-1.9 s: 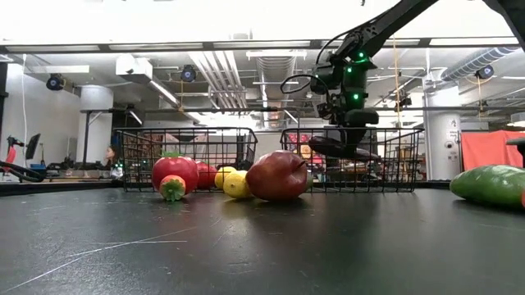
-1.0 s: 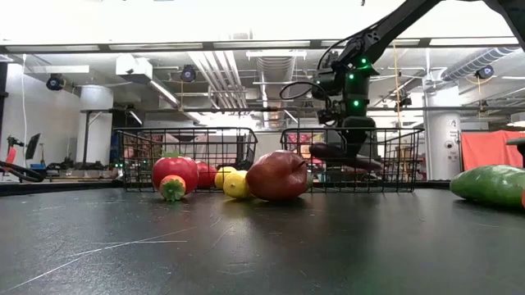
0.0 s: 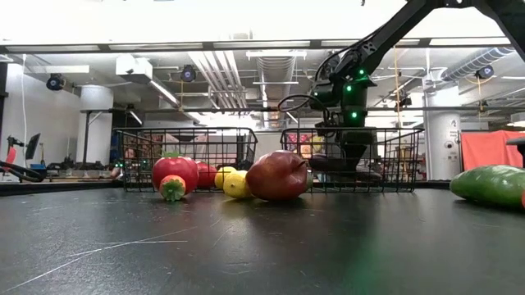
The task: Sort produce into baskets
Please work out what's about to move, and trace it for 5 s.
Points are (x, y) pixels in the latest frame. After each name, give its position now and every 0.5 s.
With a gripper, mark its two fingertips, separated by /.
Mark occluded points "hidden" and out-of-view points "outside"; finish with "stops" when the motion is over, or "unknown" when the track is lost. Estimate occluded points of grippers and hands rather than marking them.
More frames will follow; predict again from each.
purple eggplant: (344, 168) (344, 169) (345, 169) (346, 171) (346, 171) (346, 171) (346, 175) (346, 179) stops
left gripper: outside outside outside outside outside outside outside outside outside (217, 26)/(221, 20) (247, 88)/(262, 81)
right gripper: (351, 175)/(347, 171) (352, 175)/(348, 172) (353, 176)/(348, 173) (355, 177)/(349, 173) (355, 177)/(349, 173) (354, 177)/(349, 173) (354, 176)/(348, 173) (348, 149)/(343, 147) (335, 84)/(332, 79) (323, 30)/(321, 20) (313, 27)/(311, 15)

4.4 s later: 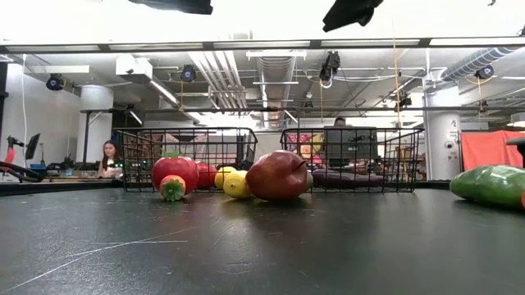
dark red apple: (276, 175) (276, 175) (276, 175) (275, 175) (274, 175) (273, 175) (243, 119) (212, 64) (200, 74) (192, 102) (184, 129)
left gripper: (210, 12)/(212, 7) (243, 79)/(258, 73) (262, 125)/(280, 112) (262, 148)/(280, 131) (263, 171)/(280, 151) (264, 194)/(280, 170) (238, 134)/(249, 117) (211, 74)/(218, 65) (198, 83)/(205, 77) (188, 109)/(196, 106) (179, 134)/(188, 134)
right gripper: (325, 31)/(323, 21) (313, 27)/(311, 16) (313, 27)/(312, 15) (317, 27)/(315, 15) (320, 27)/(319, 15) (323, 27)/(322, 15) (321, 26)/(320, 13) (319, 25)/(318, 11) (317, 29)/(315, 16) (315, 36)/(313, 23) (313, 42)/(310, 30)

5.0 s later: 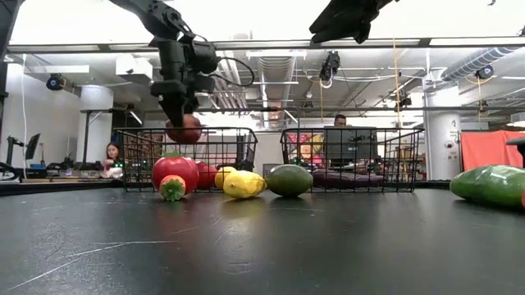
dark red apple: (184, 129) (180, 142) (177, 153) (176, 158) hidden hidden hidden hidden hidden hidden hidden
left gripper: (179, 134)/(188, 134) (173, 146)/(185, 146) (169, 155)/(183, 155) (169, 159)/(182, 159) (169, 162)/(182, 161) (170, 165)/(181, 163) (170, 166)/(181, 165) (181, 134)/(186, 133) (188, 93)/(191, 90) (185, 97)/(188, 94) (208, 99)/(212, 95)
right gripper: (313, 42)/(310, 30) (313, 42)/(310, 30) (313, 42)/(310, 30) (313, 42)/(310, 30) (313, 42)/(310, 30) (313, 42)/(310, 30) (313, 42)/(310, 30) (314, 43)/(310, 31) (319, 48)/(315, 34) (358, 76)/(352, 61) (459, 97)/(446, 88)

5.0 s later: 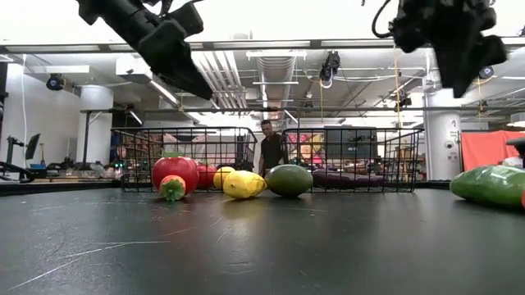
green cucumber: (498, 186) (498, 186) (496, 186) (495, 185) (482, 175) (426, 127) (369, 78) (326, 59) (336, 97) (345, 135) (349, 141)
left gripper: (208, 99)/(212, 95) (205, 73)/(208, 70) (199, 70)/(203, 67) (194, 67)/(197, 64) (189, 65)/(193, 62) (189, 68)/(193, 64) (188, 71)/(194, 66) (174, 65)/(178, 52) (161, 70)/(165, 57) (148, 75)/(152, 61) (148, 75)/(153, 61)
right gripper: (459, 97)/(446, 88) (492, 100)/(471, 91) (487, 135)/(479, 127) (482, 170)/(487, 164) (466, 187)/(483, 182) (408, 132)/(426, 127) (349, 77)/(370, 72) (317, 60)/(331, 55) (330, 98)/(336, 95) (342, 137)/(340, 134) (346, 145)/(343, 141)

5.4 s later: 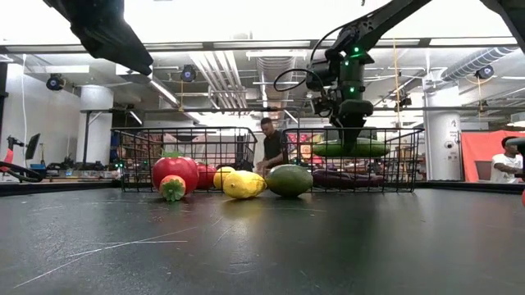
green cucumber: (351, 149) (351, 149) (349, 162) (347, 175) (349, 178) stops
left gripper: (148, 75)/(153, 61) (148, 75)/(153, 61) (149, 73)/(153, 61) (150, 72)/(154, 60) (167, 70)/(173, 57) (181, 76)/(191, 62) (181, 95)/(199, 83) (168, 126)/(190, 120) (152, 160)/(177, 162) (153, 176)/(177, 181) (159, 186)/(180, 194)
right gripper: (348, 153)/(345, 150) (348, 153)/(345, 150) (346, 151)/(343, 148) (345, 150)/(342, 147) (338, 117)/(335, 113) (334, 79)/(330, 74) (334, 45)/(331, 41) (333, 35)/(331, 24) (332, 32)/(331, 11) stops

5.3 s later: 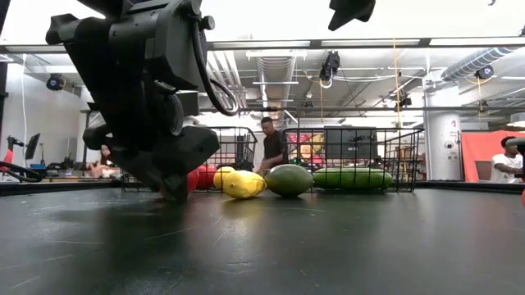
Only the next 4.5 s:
small orange pepper with green stem: (172, 188) (173, 188) (166, 154) (171, 83) (178, 64) (169, 108) (163, 134) hidden hidden hidden
left gripper: (162, 193)/(182, 202) (168, 196)/(178, 201) (156, 165)/(163, 166) (163, 95)/(169, 92) (173, 75)/(178, 70) (164, 116)/(169, 113) (159, 140)/(164, 139) (162, 131)/(168, 129) (168, 95)/(174, 90) (171, 47)/(174, 40)
right gripper: (331, 30)/(330, 7) (331, 29)/(330, 7) (331, 29)/(330, 7) (330, 30)/(329, 7) (330, 33)/(329, 11) (332, 41)/(331, 20) (333, 45)/(331, 25) (340, 53)/(336, 34) (389, 71)/(380, 54) (468, 84)/(454, 66)

